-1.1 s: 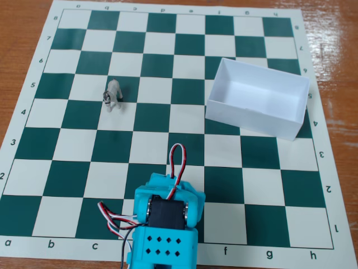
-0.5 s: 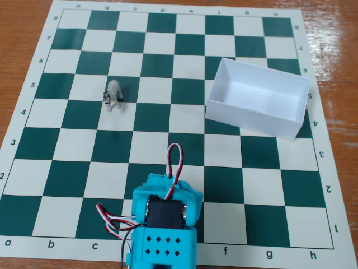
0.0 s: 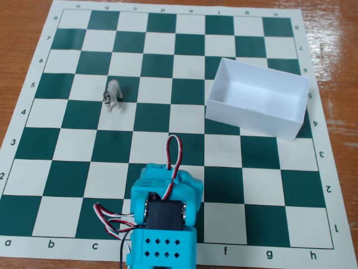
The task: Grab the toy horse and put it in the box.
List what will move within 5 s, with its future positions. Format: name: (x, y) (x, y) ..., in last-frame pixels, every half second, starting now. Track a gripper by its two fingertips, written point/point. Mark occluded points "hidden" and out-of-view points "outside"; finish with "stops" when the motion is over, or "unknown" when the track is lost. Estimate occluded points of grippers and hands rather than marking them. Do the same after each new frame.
small grey toy horse: (113, 94) (113, 94) (113, 94) hidden (113, 94) (117, 94) (140, 96) (193, 100) (193, 100) hidden hidden
gripper: outside (156, 261)/(195, 263) (148, 216)/(189, 216) (136, 182)/(174, 178) (133, 168)/(168, 163) (134, 167)/(162, 164) (141, 163)/(141, 163) (150, 172)/(150, 172) (173, 146)/(195, 150) (173, 150)/(202, 154) (165, 163)/(192, 169)

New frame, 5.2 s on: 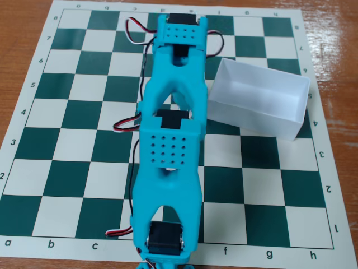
small grey toy horse: hidden hidden hidden hidden (192, 84) (230, 62) (253, 93) (259, 99) stops
gripper: (169, 171)/(195, 177) (178, 169)/(201, 176) (174, 166)/(197, 172) (171, 167)/(177, 168) (157, 150)/(164, 151) (200, 136)/(206, 140) (214, 151)/(221, 156) (226, 135)/(256, 150) (180, 148)/(215, 158) (164, 253)/(201, 260) outside

